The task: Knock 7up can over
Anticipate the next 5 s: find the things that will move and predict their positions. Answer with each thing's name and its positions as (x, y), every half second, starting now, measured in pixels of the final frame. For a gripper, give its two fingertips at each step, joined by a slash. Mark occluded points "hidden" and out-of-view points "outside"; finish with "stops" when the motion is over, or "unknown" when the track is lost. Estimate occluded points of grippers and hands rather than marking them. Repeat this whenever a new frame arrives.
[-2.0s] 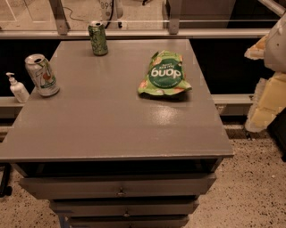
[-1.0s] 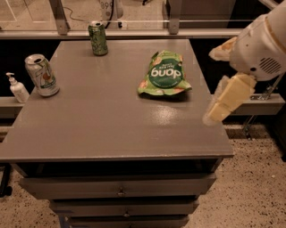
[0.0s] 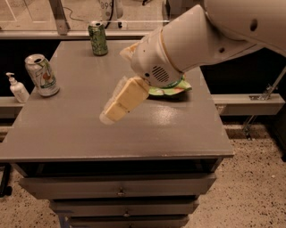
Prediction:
white 7up can: (42, 75) (42, 75) (42, 75) (42, 75) (42, 75) (42, 75) (42, 75) (40, 77) (50, 76) (63, 74) (84, 71)
robot gripper: (104, 120)/(122, 53) (84, 122)/(107, 61) (61, 114)/(90, 62) (44, 100)/(77, 55) (28, 91)/(62, 50) (23, 92)/(53, 55) (19, 92)/(44, 59) (25, 86)/(41, 66) (37, 84)/(51, 64) (53, 83)/(64, 61) (76, 81)/(84, 57)

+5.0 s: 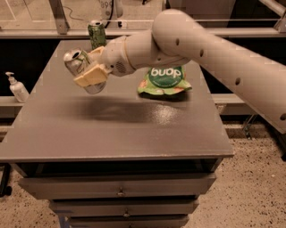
white 7up can: (84, 71) (94, 74) (98, 84) (100, 93) (100, 95) (99, 97) (94, 103) (88, 112) (86, 114) stops
robot gripper: (76, 81)/(84, 57) (88, 86)/(91, 61) (95, 99)/(94, 73) (99, 109)/(95, 83) (98, 110)/(97, 84) (96, 113)/(96, 87) (90, 119)/(91, 93) (87, 132)/(91, 81) (88, 136)/(96, 76) (92, 135)/(103, 74) (96, 135)/(110, 73)

